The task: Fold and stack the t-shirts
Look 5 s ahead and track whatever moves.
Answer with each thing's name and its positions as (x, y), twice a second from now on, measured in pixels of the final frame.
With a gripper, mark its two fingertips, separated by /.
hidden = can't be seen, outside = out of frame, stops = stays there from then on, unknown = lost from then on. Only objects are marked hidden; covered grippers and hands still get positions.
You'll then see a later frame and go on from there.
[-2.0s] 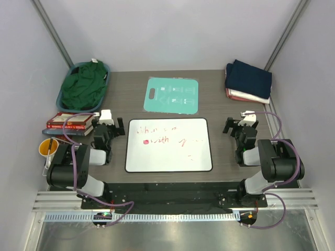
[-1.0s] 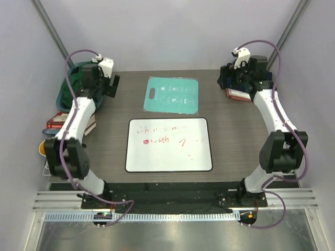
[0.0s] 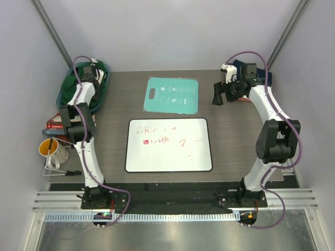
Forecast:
green t-shirt: (84, 86) (85, 86) (86, 86) (107, 90) (171, 119) (186, 125) (186, 125) (186, 125) (186, 125) (186, 125) (176, 124)
robot's left gripper: (82, 97)/(91, 100) (87, 96)/(87, 96) (83, 78)/(83, 78) (127, 63)/(127, 63) (154, 69)/(168, 80) (132, 112)/(143, 124) (142, 107)/(150, 120) (171, 124)/(173, 141) (182, 134)/(180, 151) (182, 141)/(182, 141) (143, 118)/(143, 118)
robot's right gripper: (213, 103)/(226, 98) (210, 103)/(222, 96) (208, 105)/(220, 97) (207, 106)/(219, 97) (208, 103)/(221, 94) (197, 119)/(207, 107) (202, 99)/(213, 87) (223, 92)/(237, 81) (229, 84)/(245, 75) (232, 82)/(248, 73) (229, 87)/(245, 77)

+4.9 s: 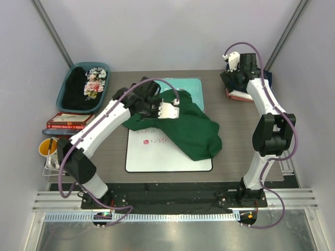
green t-shirt: (180, 123) (156, 128) (145, 130) (144, 129) (143, 129) (143, 129) (143, 129) (165, 122) (188, 116) stops
robot's left gripper: (152, 115)/(152, 115) (101, 133)/(101, 133) (94, 104)/(96, 122) (130, 119)/(128, 138) (125, 133)/(128, 151) (117, 126)/(124, 144) (117, 115)/(125, 133) (121, 117)/(128, 136) (146, 123)/(149, 141) (172, 134)/(172, 152) (176, 145)/(176, 163)
robot's right gripper: (230, 88)/(246, 78) (216, 90)/(229, 80) (199, 99)/(209, 90) (193, 129)/(193, 114) (193, 133)/(188, 117) (186, 133)/(179, 119) (175, 125)/(175, 125) (196, 95)/(196, 95) (230, 113)/(226, 104) (220, 109)/(224, 98) (220, 99)/(230, 92)

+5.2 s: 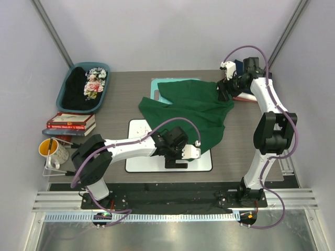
green t-shirt: (188, 116) (188, 116) (188, 115) (179, 108) (175, 107) (174, 107) (174, 107) (173, 107) (179, 110) (182, 117) (179, 119)
robot's left gripper: (175, 147)/(175, 165) (177, 147)/(177, 163) (178, 152)/(178, 152) (145, 129)/(145, 129) (132, 130)/(132, 130) (133, 127)/(133, 127) (134, 128)/(134, 128) (135, 129)/(135, 129) (138, 125)/(138, 125) (133, 137)/(133, 137) (132, 137)/(132, 137)
robot's right gripper: (219, 100)/(228, 93) (223, 98)/(232, 90) (223, 104)/(233, 96) (224, 119)/(231, 109) (219, 144)/(219, 132) (215, 136)/(217, 124) (210, 121)/(212, 109) (206, 114)/(206, 114) (214, 114)/(214, 113) (220, 124)/(220, 124) (218, 111)/(218, 102)

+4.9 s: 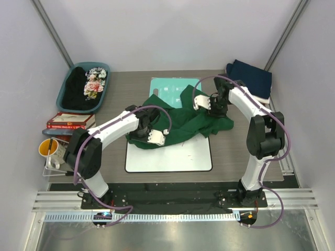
green t-shirt: (179, 119) (179, 119) (178, 118) (178, 118) (178, 117) (177, 115) (180, 112) (183, 112) (180, 114) stops
robot's left gripper: (132, 138)/(132, 138) (133, 137)/(133, 137) (135, 133)/(135, 133) (135, 134)/(135, 134) (135, 134)/(135, 134) (136, 134)/(136, 134) (137, 127)/(137, 127) (132, 112)/(132, 112) (131, 129)/(131, 129) (130, 132)/(130, 132) (131, 133)/(131, 133)
robot's right gripper: (218, 118)/(217, 109) (217, 119)/(215, 110) (214, 149)/(211, 139) (208, 141)/(208, 131) (210, 131)/(211, 123) (210, 121)/(210, 121) (209, 102)/(209, 102) (222, 102)/(222, 102) (209, 103)/(209, 101) (212, 103)/(215, 92) (218, 129)/(223, 118)

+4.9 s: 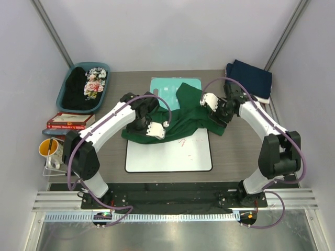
robot's left gripper: (131, 133)/(131, 133) (133, 130)/(133, 130) (133, 130)/(133, 130) (133, 130)/(133, 130) (134, 131)/(134, 131) (134, 137)/(134, 137) (136, 118)/(136, 127) (133, 116)/(133, 118) (132, 154)/(132, 154) (137, 147)/(137, 147) (136, 142)/(136, 142)
robot's right gripper: (218, 125)/(223, 115) (218, 130)/(223, 120) (220, 123)/(221, 121) (217, 129)/(220, 122) (220, 124)/(220, 124) (222, 111)/(222, 111) (223, 111)/(223, 111) (223, 111)/(223, 111) (221, 109)/(221, 109) stops

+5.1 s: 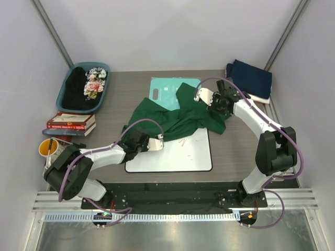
robot's left gripper: (136, 141)/(136, 141) (139, 132)/(142, 144) (138, 134)/(140, 142) (136, 129)/(139, 138) (132, 119)/(135, 127) (131, 113)/(135, 121) (129, 119)/(133, 129) (128, 120)/(134, 132) (128, 123)/(134, 136) (130, 125)/(135, 136) (132, 129)/(133, 130)

